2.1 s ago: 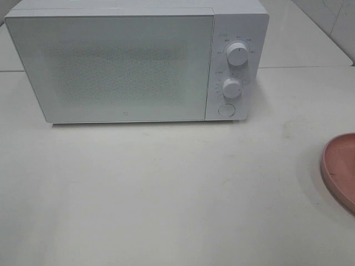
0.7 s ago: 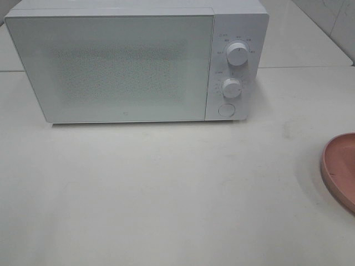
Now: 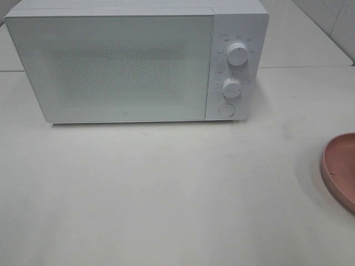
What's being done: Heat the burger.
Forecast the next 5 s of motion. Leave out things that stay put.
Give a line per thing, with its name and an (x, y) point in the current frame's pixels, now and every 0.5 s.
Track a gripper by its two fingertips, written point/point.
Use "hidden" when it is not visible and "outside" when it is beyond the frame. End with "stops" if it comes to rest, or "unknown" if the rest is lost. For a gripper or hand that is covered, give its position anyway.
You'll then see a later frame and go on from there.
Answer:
black robot gripper: outside outside (324, 58)/(328, 56) (284, 75)/(289, 73) (253, 96)/(257, 93) (242, 113)/(246, 111) (245, 114)/(249, 113) (254, 119)/(256, 122) (255, 127)/(256, 132) (243, 125)/(244, 129) (232, 116)/(232, 121)

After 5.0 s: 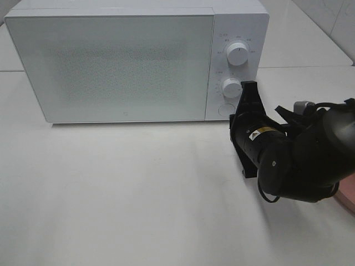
white microwave door: (118, 69) (118, 69) (118, 69) (118, 69) (114, 73) (99, 92) (84, 111) (74, 123) stops
black robot gripper: (232, 116)/(232, 121) (224, 112)/(224, 117) (224, 105)/(225, 109) (225, 109)/(225, 113) (223, 107)/(223, 111) (223, 106)/(224, 110) (224, 104)/(225, 109) (226, 110)/(227, 114) (238, 127)/(240, 130) (251, 144)/(254, 146) (272, 162)/(276, 164)

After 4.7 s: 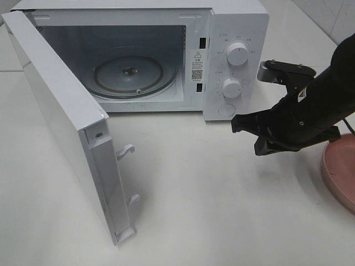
pink plate: (354, 174) (354, 174) (354, 174) (354, 174) (354, 174) (354, 174) (354, 174) (354, 174) (354, 173) (354, 166) (354, 152)
black robot gripper: (256, 151)/(260, 153) (282, 169)/(287, 171) (303, 181)/(311, 177) (313, 180)/(333, 171) (315, 183)/(348, 170) (310, 192)/(351, 177) (312, 199)/(347, 186) (324, 197)/(344, 188) (334, 196)/(343, 189) (340, 193)/(346, 187) (342, 183)/(348, 177)

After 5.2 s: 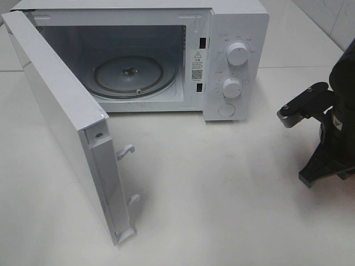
pink plate: (354, 146) (354, 137) (353, 136) (344, 139) (329, 146) (314, 151) (301, 153) (287, 155) (268, 154) (245, 152) (238, 147)
burger: hidden hidden hidden (348, 109) (331, 113) (312, 119) (293, 121) (268, 124) (244, 124) (218, 126) (211, 122)
black robot gripper: (343, 178)/(349, 172) (348, 174)/(353, 168) (341, 174)/(346, 167) (336, 179)/(340, 171) (333, 185)/(336, 176) (327, 186)/(330, 176) (322, 185)/(324, 175) (319, 186)/(320, 177) (306, 182)/(308, 172) (290, 177)/(292, 168) (284, 171)/(286, 162)

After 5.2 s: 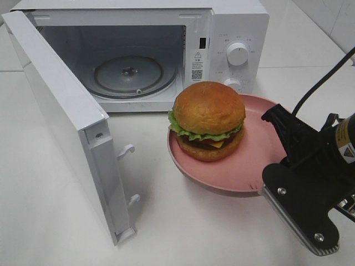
pink plate: (235, 145) (220, 139) (198, 126) (176, 113) (156, 102) (142, 96) (132, 88) (129, 83) (129, 80) (129, 76) (129, 75)
burger: (207, 121) (195, 118) (177, 105) (158, 93) (140, 82) (126, 77) (116, 69) (113, 64) (113, 62) (112, 59) (114, 57)
black robot gripper: (281, 168)/(283, 160) (263, 161)/(266, 152) (236, 145)/(238, 137) (209, 129)/(211, 122) (184, 115)/(186, 108) (167, 108)/(169, 101) (154, 99)/(156, 93) (148, 94)/(149, 88) (145, 92)/(146, 85) (141, 89)/(143, 83) (142, 93)/(143, 78)

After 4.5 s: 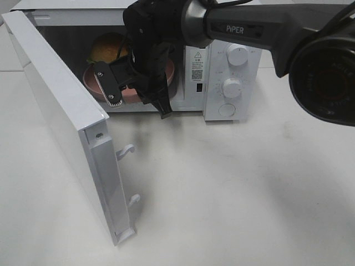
black robot gripper: (141, 89)/(143, 83) (142, 93)/(143, 78) (143, 97)/(143, 73) (150, 105)/(147, 66) (162, 112)/(159, 60) (179, 110)/(181, 53) (209, 113)/(215, 61) (244, 120)/(254, 83) (290, 134)/(303, 105) (326, 149)/(341, 119) outside

